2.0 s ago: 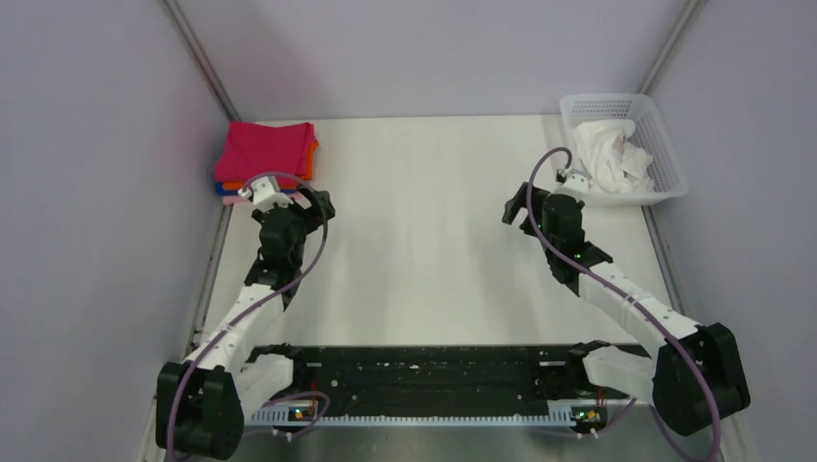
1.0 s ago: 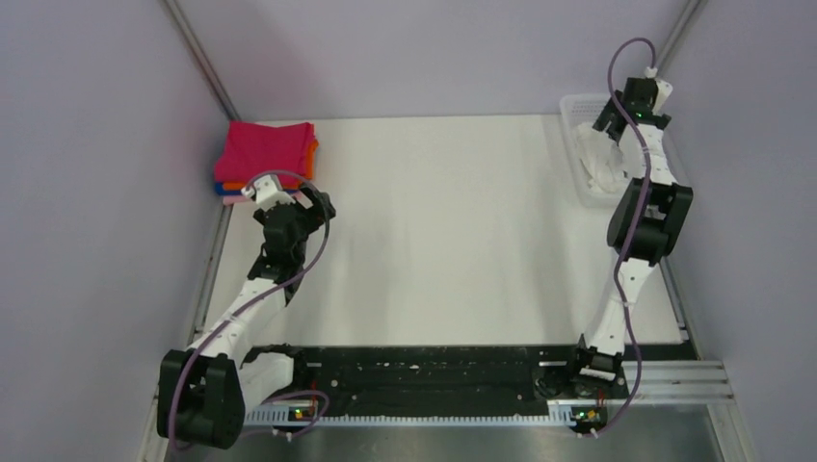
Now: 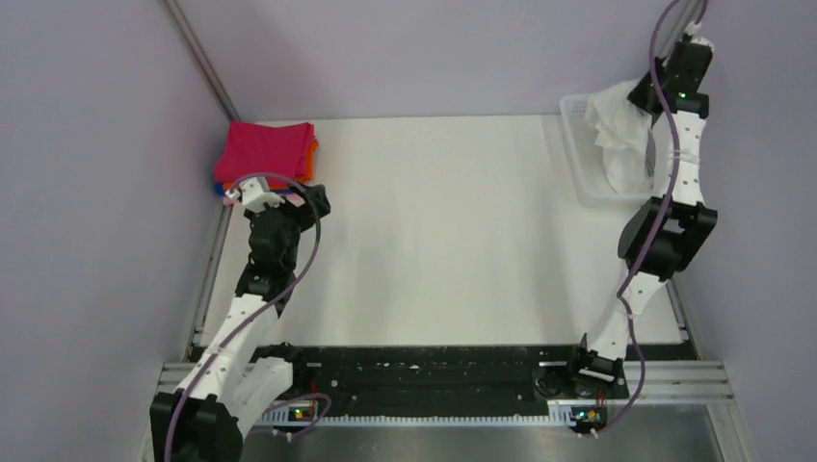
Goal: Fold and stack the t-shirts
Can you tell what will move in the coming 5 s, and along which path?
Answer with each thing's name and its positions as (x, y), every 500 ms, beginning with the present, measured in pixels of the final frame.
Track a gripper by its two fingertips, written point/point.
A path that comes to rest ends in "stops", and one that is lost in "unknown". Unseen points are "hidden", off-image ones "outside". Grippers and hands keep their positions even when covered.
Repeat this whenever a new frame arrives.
white t-shirt: (624, 135) (513, 82) (468, 202) (464, 238) (468, 237) (469, 236) (471, 236) (449, 220) (429, 179) (416, 194) (419, 228)
robot's left gripper: (292, 203)/(321, 185) (291, 207)/(319, 191) (290, 214)/(318, 195) (327, 220)/(354, 204) (365, 206)/(387, 192) (384, 213)/(399, 204) (390, 216)/(390, 216) (339, 169)/(339, 169) (253, 119)/(253, 119) (156, 113)/(156, 113) (244, 52)/(244, 52)
robot's right gripper: (631, 94)/(632, 95) (538, 28)/(539, 28) (474, 189)/(477, 183) (497, 187)/(533, 174) (421, 262)/(450, 247) (408, 295)/(431, 279) (436, 274)/(437, 274) (524, 188)/(525, 188) (596, 112)/(597, 112) (662, 118)/(664, 117) (612, 95)/(613, 95)

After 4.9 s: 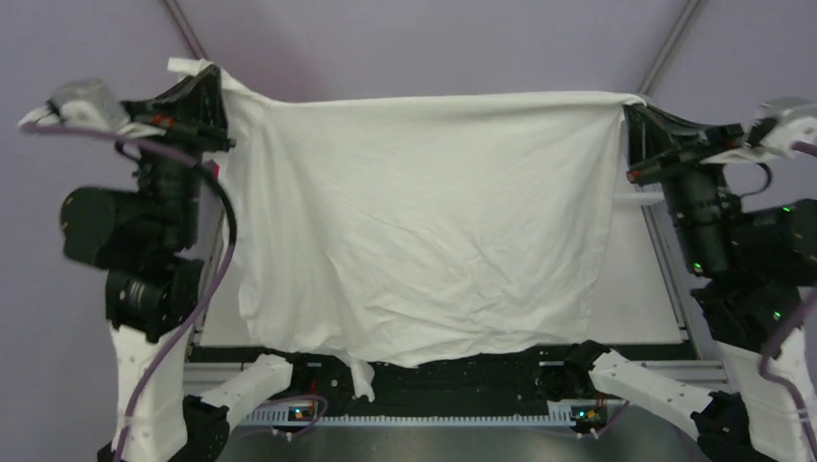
white t-shirt: (419, 223) (419, 263) (422, 260) (423, 260) (424, 251) (426, 227) (425, 216) stops
robot's left gripper: (216, 61)/(216, 61) (349, 143)/(363, 144) (340, 134)/(374, 130) (349, 190)/(380, 180) (352, 200)/(379, 186) (356, 164)/(378, 147) (353, 151)/(371, 131) (340, 165)/(369, 149) (339, 302)/(368, 294) (340, 337)/(360, 330) (357, 334)/(357, 334)
robot's right gripper: (630, 98)/(631, 97) (539, 163)/(544, 162) (510, 162)/(547, 164) (497, 210)/(531, 216) (493, 214)/(526, 221) (497, 180)/(527, 189) (495, 173)/(525, 180) (519, 170)/(553, 182) (523, 206)/(555, 222) (526, 211)/(558, 228) (530, 220)/(560, 238)

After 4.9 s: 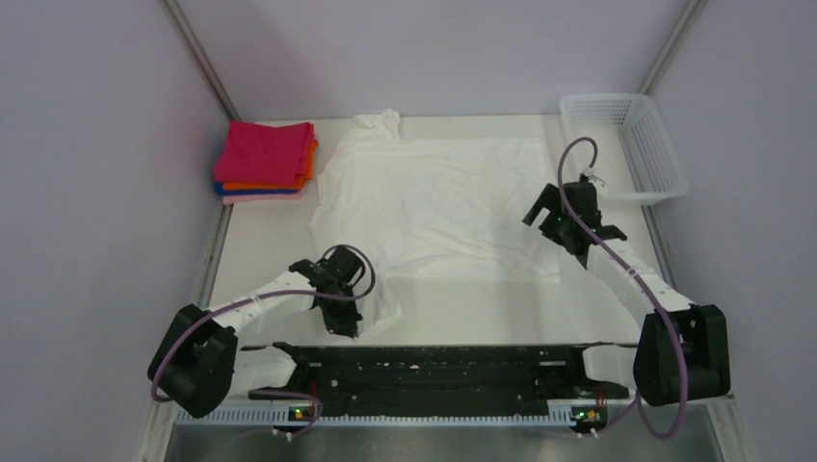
white t-shirt: (425, 216) (425, 216) (425, 217) (425, 221) (426, 224) (429, 220) (431, 209) (431, 203) stops
robot's left gripper: (356, 335)/(356, 335) (355, 336)/(355, 336) (354, 338)/(354, 338) (355, 350)/(355, 350) (370, 333)/(370, 333) (376, 258)/(376, 258) (356, 219)/(356, 219) (353, 189)/(353, 189) (355, 178)/(356, 178) (336, 162)/(367, 155) (355, 211)/(382, 199)
robot's right gripper: (529, 216)/(560, 235) (547, 262)/(571, 281) (549, 269)/(562, 280) (554, 281)/(554, 282) (550, 285)/(550, 286) (545, 251)/(546, 252) (552, 232)/(552, 233) (555, 227)/(556, 228) (552, 224)/(553, 225) (538, 200)/(570, 218) (494, 216)/(526, 226)

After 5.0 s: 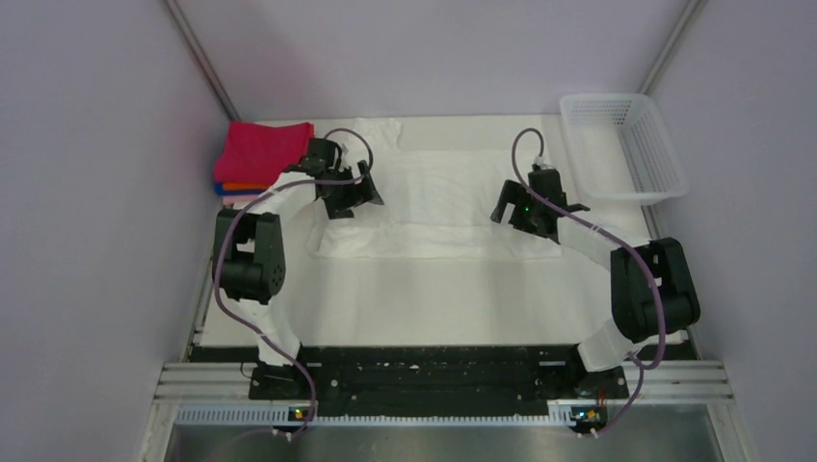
white t-shirt: (431, 200) (431, 216) (426, 260) stops
robot's left gripper: (355, 215)/(382, 203) (347, 252)/(374, 238) (333, 298)/(361, 280) (343, 268)/(370, 251) (350, 247)/(377, 233) (339, 193)/(369, 181) (351, 156)/(376, 151) (356, 169)/(377, 167) (368, 177)/(369, 177) (364, 185)/(364, 185) (357, 191)/(357, 191)
robot's right gripper: (493, 216)/(525, 226) (490, 240)/(522, 250) (492, 280)/(524, 291) (491, 249)/(524, 259) (497, 242)/(530, 253) (504, 218)/(537, 230) (507, 210)/(540, 221) (506, 214)/(540, 225) (506, 214)/(540, 225) (510, 187)/(543, 198) (516, 184)/(542, 190)

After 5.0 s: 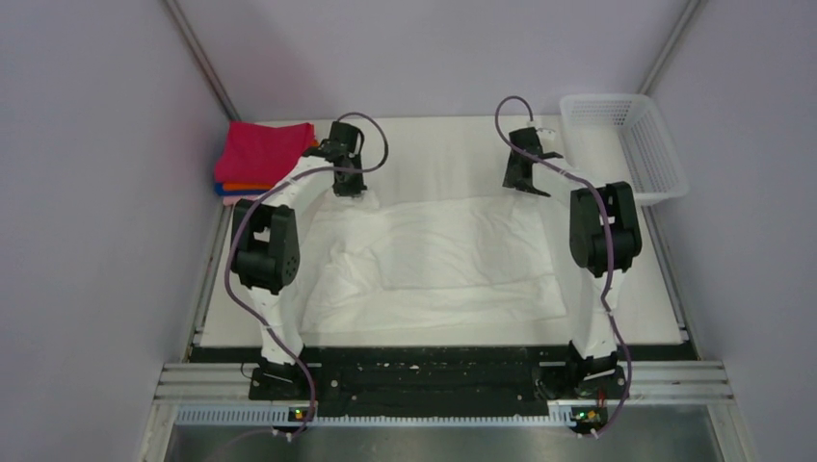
white t-shirt: (428, 263) (428, 264) (430, 267) (431, 273) (431, 277) (430, 280) (429, 281) (429, 269) (431, 234) (436, 223) (437, 223)
robot's left gripper: (357, 194)/(357, 194) (355, 205)/(355, 205) (350, 209)/(350, 209) (340, 229)/(340, 229) (335, 250)/(335, 250) (331, 313)/(351, 305) (335, 274)/(369, 260) (347, 258)/(372, 236) (409, 152)/(423, 129) (432, 143)/(443, 120) (408, 138)/(434, 120)
robot's right gripper: (517, 186)/(542, 191) (526, 192)/(531, 193) (534, 192)/(534, 192) (537, 199)/(538, 199) (546, 200)/(546, 200) (535, 232)/(560, 238) (511, 222)/(546, 232) (476, 249)/(507, 255) (443, 293)/(471, 287) (441, 288)/(468, 276) (471, 270)/(504, 270)

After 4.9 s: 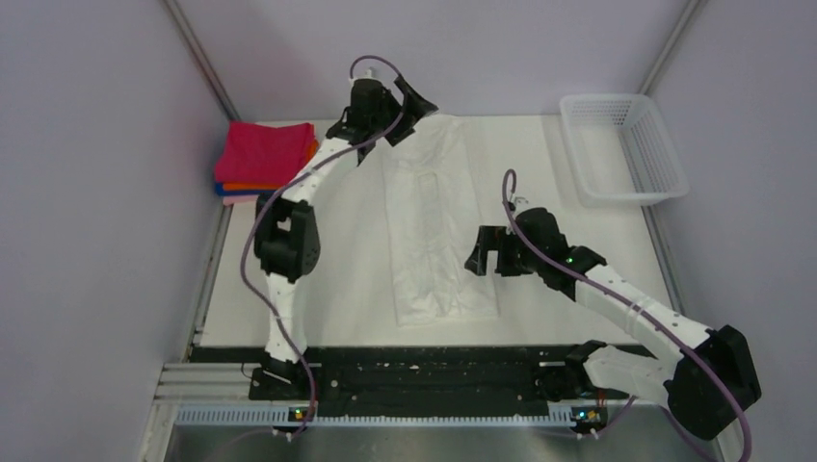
white t-shirt: (437, 223) (437, 223) (437, 223) (437, 223) (437, 222) (437, 221) (433, 201) (430, 184) stops
robot's left gripper: (415, 130)/(436, 108) (388, 273)/(418, 263) (399, 320)/(413, 315) (395, 329)/(406, 325) (405, 324)/(405, 324) (404, 322)/(404, 322) (411, 261)/(411, 261) (396, 190)/(396, 190) (392, 177)/(393, 176) (373, 180)/(399, 164) (379, 245)/(403, 232)
robot's right gripper: (466, 264)/(498, 263) (482, 300)/(512, 302) (488, 306)/(506, 308) (489, 311)/(503, 313) (493, 318)/(494, 318) (490, 308)/(491, 308) (475, 249)/(475, 249) (460, 180)/(461, 180) (460, 167)/(460, 167) (451, 169)/(482, 171) (466, 215)/(496, 222)

